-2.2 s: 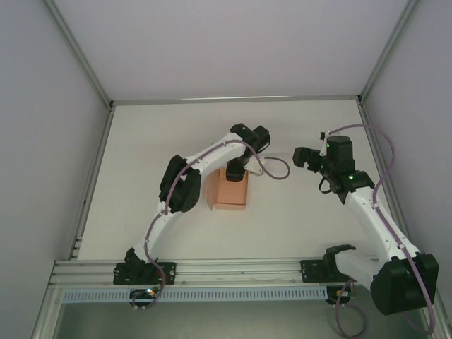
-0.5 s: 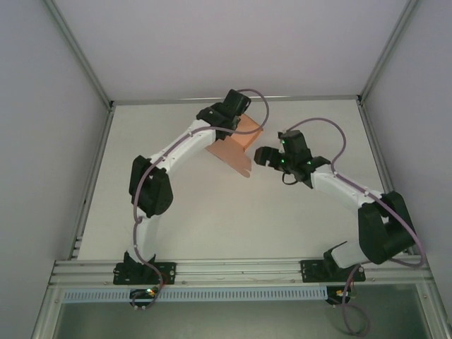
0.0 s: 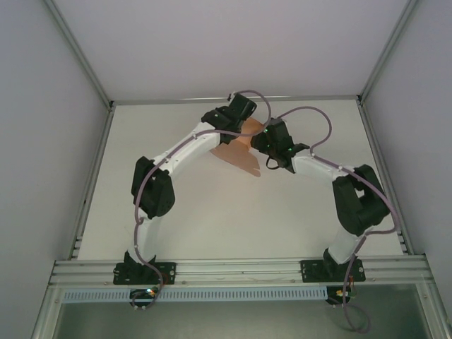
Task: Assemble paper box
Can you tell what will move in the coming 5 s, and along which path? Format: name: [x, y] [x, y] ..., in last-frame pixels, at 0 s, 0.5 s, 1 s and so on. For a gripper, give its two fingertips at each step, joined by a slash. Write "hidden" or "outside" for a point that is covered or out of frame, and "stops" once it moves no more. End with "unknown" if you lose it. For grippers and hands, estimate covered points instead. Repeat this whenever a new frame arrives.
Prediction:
orange paper box: [240, 145] [242, 146] [235, 149] [233, 153] [232, 151] [232, 153] [242, 153] [237, 150] [225, 170] [235, 189] [234, 191]
robot's left gripper: [222, 116]/[222, 116] [223, 117]/[224, 117] [213, 120]/[214, 120] [213, 125]/[214, 125] [212, 123]/[212, 123] [213, 126]/[213, 126] [221, 126]/[222, 126] [218, 125]/[219, 125] [224, 146]/[225, 147] [242, 173]/[242, 174] [241, 174]/[241, 177]
robot's right gripper: [257, 135]/[267, 139] [260, 132]/[261, 132] [254, 134]/[255, 134] [254, 137]/[255, 137] [255, 135]/[256, 136] [254, 138]/[255, 138] [261, 137]/[263, 138] [255, 130]/[272, 138] [282, 122]/[302, 129] [302, 140]/[325, 147] [305, 141]/[328, 149]

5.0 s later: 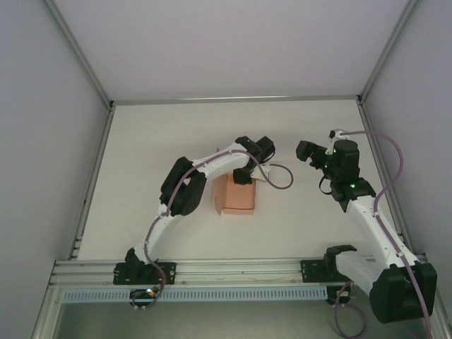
orange paper box: [234, 191] [234, 190] [234, 190] [234, 190] [229, 171] [237, 165] [239, 164] [237, 163] [237, 164] [238, 164] [236, 157]
robot's left gripper: [241, 175]/[240, 177] [244, 153]/[246, 177] [201, 117]/[223, 130] [157, 146]/[182, 141] [154, 147]/[179, 140] [163, 138]/[189, 134] [199, 142]/[217, 152] [210, 149]/[219, 157] [209, 154]/[215, 159] [214, 157]/[214, 157] [211, 143]/[211, 143]
robot's right gripper: [305, 141]/[328, 149] [304, 143]/[328, 150] [272, 155]/[292, 148] [240, 184]/[245, 169] [249, 169]/[249, 169] [254, 182]/[265, 182] [255, 154]/[272, 140] [258, 152]/[265, 134] [252, 143]/[254, 129] [254, 144]/[254, 143] [253, 133]/[254, 133]

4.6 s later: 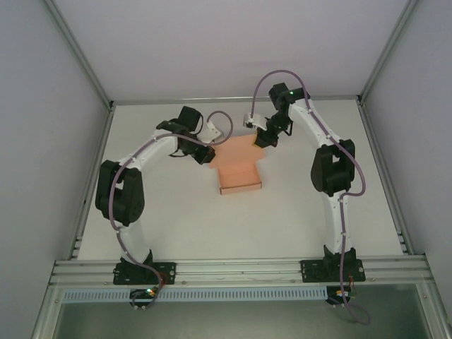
orange paper box: [238, 163] [235, 155] [233, 149] [236, 152] [238, 157] [239, 157] [240, 160] [242, 166] [241, 165] stops
robot's left gripper: [213, 155]/[213, 155] [211, 140]/[211, 140] [212, 136]/[213, 136] [216, 142]/[216, 142] [219, 147]/[219, 147] [221, 145]/[221, 145] [224, 154]/[225, 154] [220, 170]/[236, 169] [208, 158]/[234, 158] [192, 150]/[214, 143] [215, 159]/[230, 153]
robot's right gripper: [254, 144]/[254, 144] [253, 130]/[254, 130] [252, 130]/[252, 130] [252, 131]/[252, 132] [254, 140]/[254, 140] [255, 142]/[255, 142] [257, 148]/[258, 148] [259, 159]/[259, 159] [260, 165]/[260, 165] [259, 169]/[259, 169] [259, 171]/[259, 171]

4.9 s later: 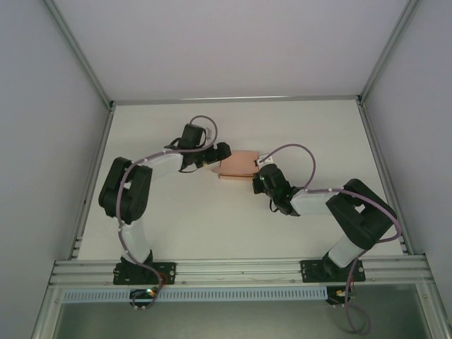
orange paper box: [238, 165] [239, 164] [239, 164] [234, 163] [233, 162] [233, 159] [252, 156] [258, 161] [257, 162] [254, 163] [249, 169]
robot's left gripper: [212, 156]/[229, 150] [221, 155]/[228, 152] [222, 155]/[226, 154] [217, 156]/[220, 154] [217, 156]/[218, 154] [214, 157]/[221, 152] [229, 142]/[248, 160] [234, 157]/[242, 181] [238, 152]/[246, 172] [241, 159]/[245, 170] [234, 169]/[237, 178]
robot's right gripper: [259, 170]/[259, 170] [260, 185]/[277, 180] [256, 152]/[278, 154] [249, 154]/[266, 161] [243, 157]/[252, 164] [243, 154]/[246, 158] [257, 150]/[261, 155] [268, 156]/[272, 163] [266, 157]/[269, 165] [264, 154]/[267, 167] [284, 134]/[298, 144]

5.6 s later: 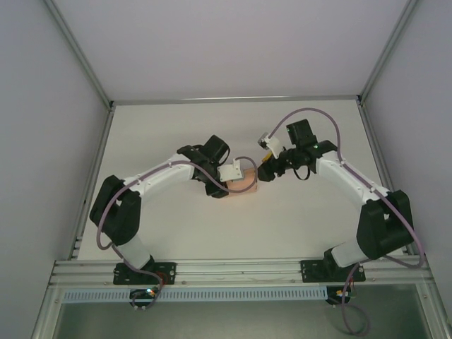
robot's left gripper: [223, 181]/[226, 190] [223, 181]/[226, 190] [225, 178]/[228, 187] [225, 177]/[229, 185] [225, 175]/[229, 184] [227, 175]/[231, 184] [230, 175]/[234, 184] stops
robot's right gripper: [254, 170]/[263, 160] [256, 168]/[257, 167] [256, 162]/[256, 162] [255, 161]/[255, 161] [254, 161]/[254, 161] [256, 161]/[256, 161] [259, 163]/[264, 163] [263, 164]/[273, 162] [261, 163]/[266, 161] [263, 164]/[263, 164] [261, 165]/[261, 165]

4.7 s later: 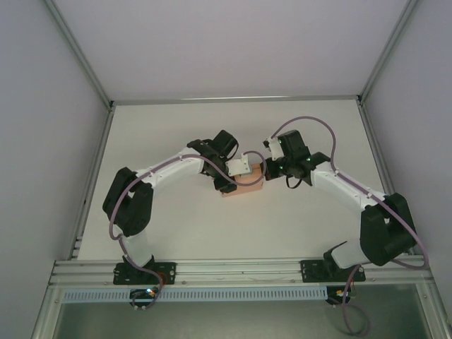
orange paper box: [241, 179] [239, 179] [239, 178] [240, 182] [240, 181] [240, 181] [239, 180] [240, 180] [240, 182] [238, 186] [236, 189]
robot's left gripper: [231, 176]/[234, 185] [231, 176]/[234, 185] [230, 173]/[235, 185] [222, 155]/[235, 173] [217, 168]/[222, 173] [220, 171]/[220, 171] [221, 168]/[221, 168] [221, 170]/[221, 170] [222, 174]/[222, 174] [217, 178]/[217, 178] [217, 180]/[217, 180]
robot's right gripper: [262, 166]/[262, 166] [260, 165]/[260, 165] [259, 164]/[260, 164] [261, 166]/[261, 166] [261, 167]/[261, 166] [261, 167]/[261, 167] [262, 170]/[262, 170] [263, 170]/[263, 170] [263, 173]/[263, 173] [260, 175]/[260, 175] [257, 178]/[259, 177]

